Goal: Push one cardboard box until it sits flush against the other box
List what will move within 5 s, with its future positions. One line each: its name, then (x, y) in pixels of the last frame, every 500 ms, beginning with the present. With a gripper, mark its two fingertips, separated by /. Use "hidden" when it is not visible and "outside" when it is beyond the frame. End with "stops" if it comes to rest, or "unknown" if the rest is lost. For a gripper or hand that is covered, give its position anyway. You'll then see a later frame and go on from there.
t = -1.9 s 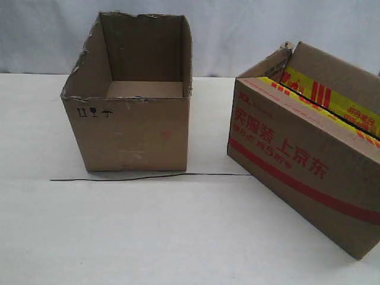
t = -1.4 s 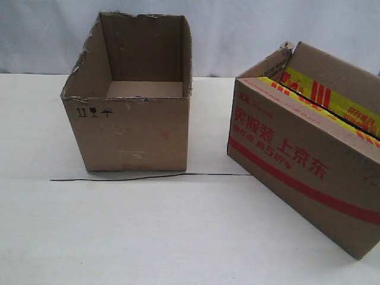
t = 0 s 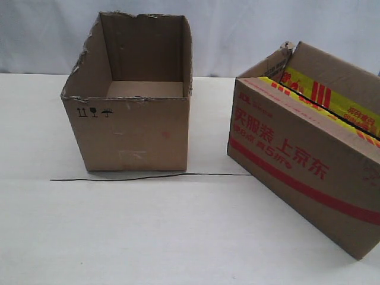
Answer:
cardboard box with yellow tape: (321, 144) (321, 144) (311, 135) (301, 127) (289, 117) (271, 105) (265, 98) (266, 97) (266, 97) (266, 97) (259, 96)
robot's right gripper: outside outside outside outside (367, 158)/(367, 158) (291, 153)/(291, 153) (272, 119)/(272, 119) (290, 57)/(290, 57) (375, 96)/(375, 96) (307, 107)/(307, 107) (280, 113)/(280, 113)

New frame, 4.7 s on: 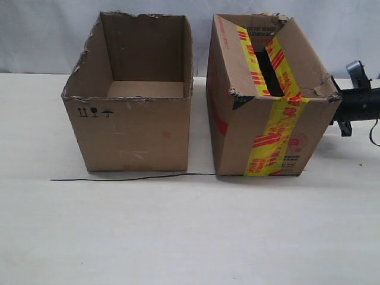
cardboard box with yellow tape: (267, 97) (254, 95) (242, 93) (246, 91) (255, 92) (258, 93) (252, 92) (243, 92) stops
robot's right gripper: (297, 112)/(297, 112) (272, 113)/(272, 113) (265, 110)/(265, 110) (276, 100)/(276, 100) (287, 111)/(287, 111) (307, 92)/(307, 92) (283, 95)/(283, 95) (281, 94)/(281, 94) (293, 92)/(293, 92) (333, 72)/(333, 72) outside

